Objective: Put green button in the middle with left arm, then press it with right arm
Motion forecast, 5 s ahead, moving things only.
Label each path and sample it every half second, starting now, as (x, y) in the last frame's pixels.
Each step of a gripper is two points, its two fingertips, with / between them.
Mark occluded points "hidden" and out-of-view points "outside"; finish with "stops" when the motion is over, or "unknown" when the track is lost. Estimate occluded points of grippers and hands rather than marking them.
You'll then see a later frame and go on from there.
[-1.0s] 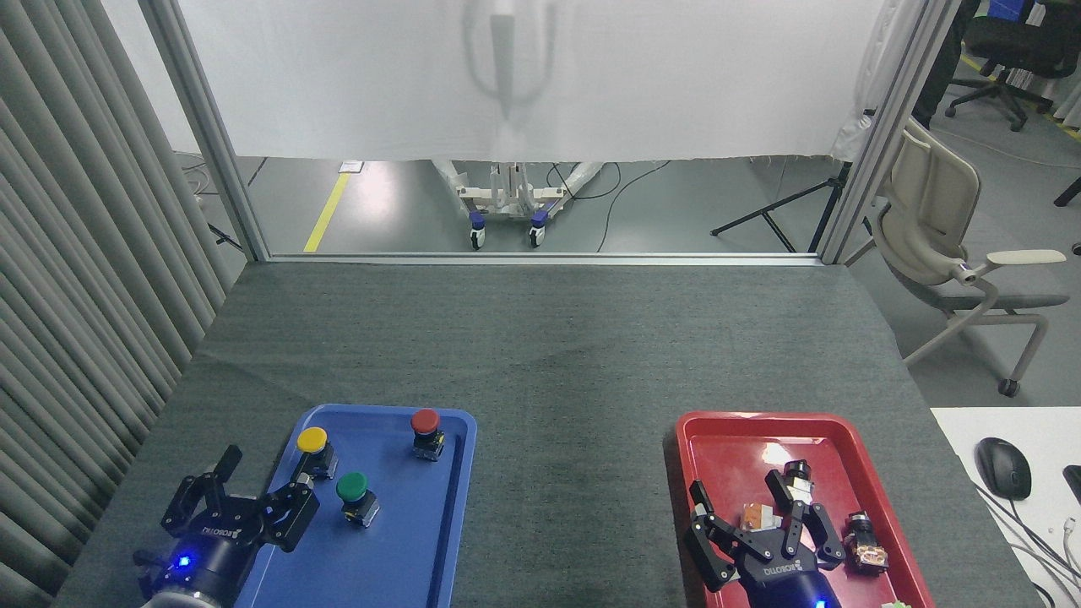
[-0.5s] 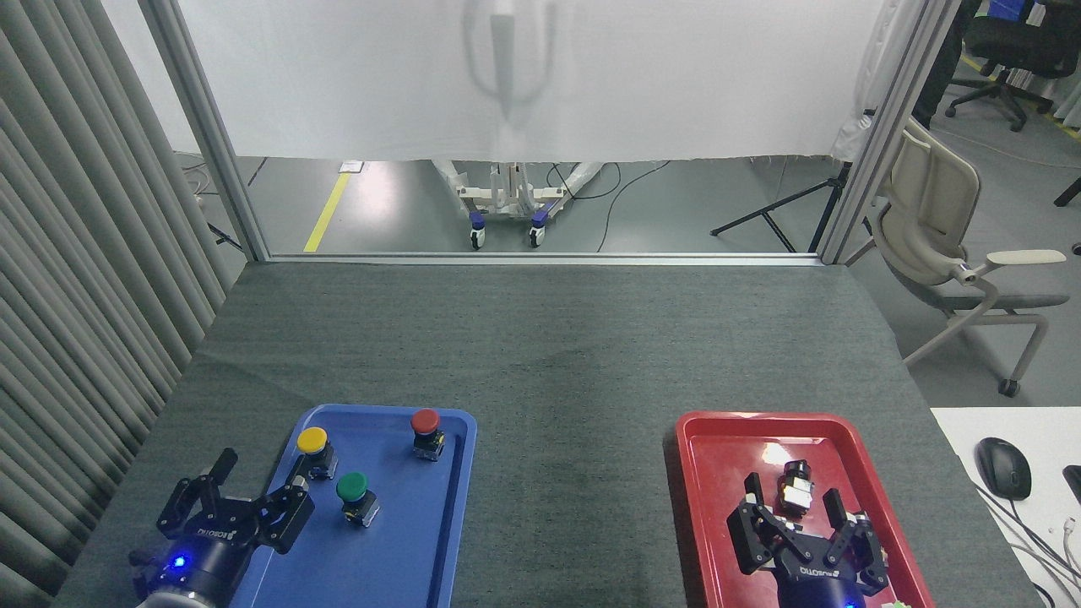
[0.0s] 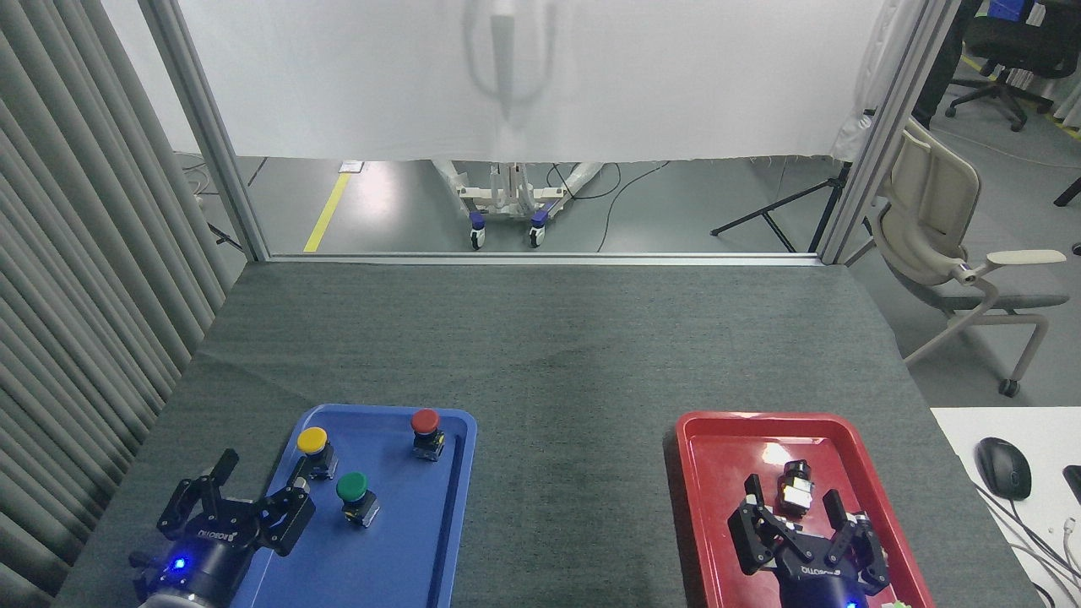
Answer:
green push button: (356, 500) (356, 500) (356, 500) (356, 500) (356, 500) (367, 502) (423, 486) (533, 467) (557, 484) stops
robot's left gripper: (236, 447)/(303, 453) (241, 452)/(307, 459) (296, 475)/(361, 488) (314, 486)/(378, 499) (336, 482)/(390, 494) (372, 490)/(375, 490) (431, 479)/(431, 479) (550, 458)/(550, 458) (566, 477)/(566, 477) (537, 468)/(588, 500) (508, 432)/(563, 465)
robot's right gripper: (827, 492)/(754, 480) (838, 493)/(764, 480) (839, 492)/(765, 479) (830, 490)/(757, 479) (815, 489)/(739, 481) (790, 496)/(715, 495) (786, 497)/(711, 496) (785, 498)/(710, 497) (785, 496)/(711, 495) (778, 489)/(704, 488) (767, 488)/(696, 487)

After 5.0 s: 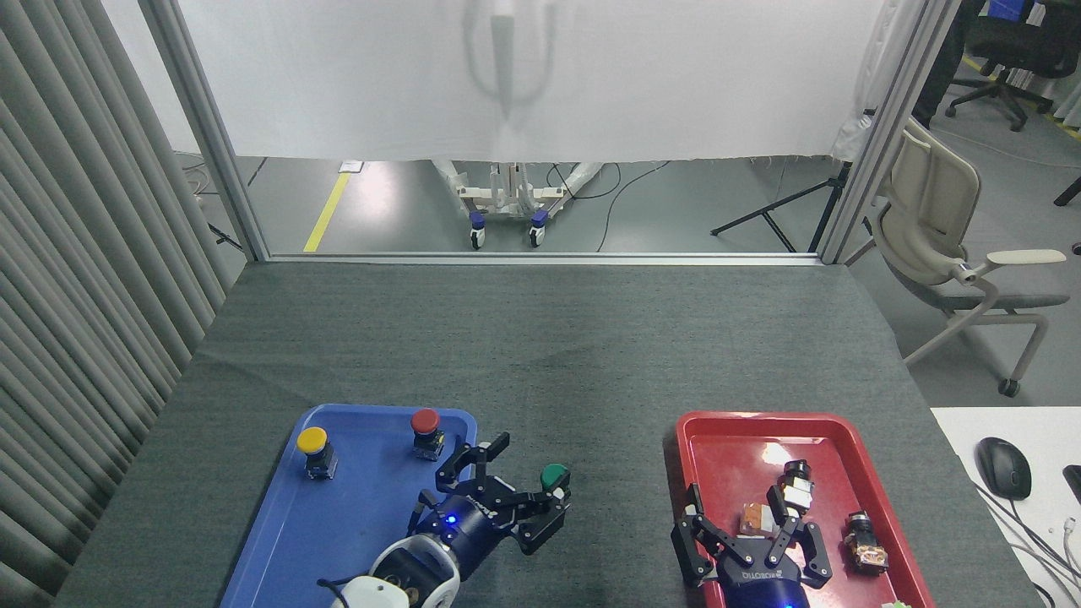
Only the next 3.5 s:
robot's left gripper: (507, 432)/(562, 465) (284, 483)/(353, 490) (247, 484)/(320, 486) (240, 474)/(312, 475) (240, 466)/(311, 468) stops
robot's right gripper: (767, 488)/(695, 487) (681, 461)/(648, 464) (583, 453)/(583, 453) (558, 475)/(558, 475) (560, 449)/(560, 449) (695, 454)/(624, 456) (775, 489)/(699, 487) (783, 491)/(707, 488)

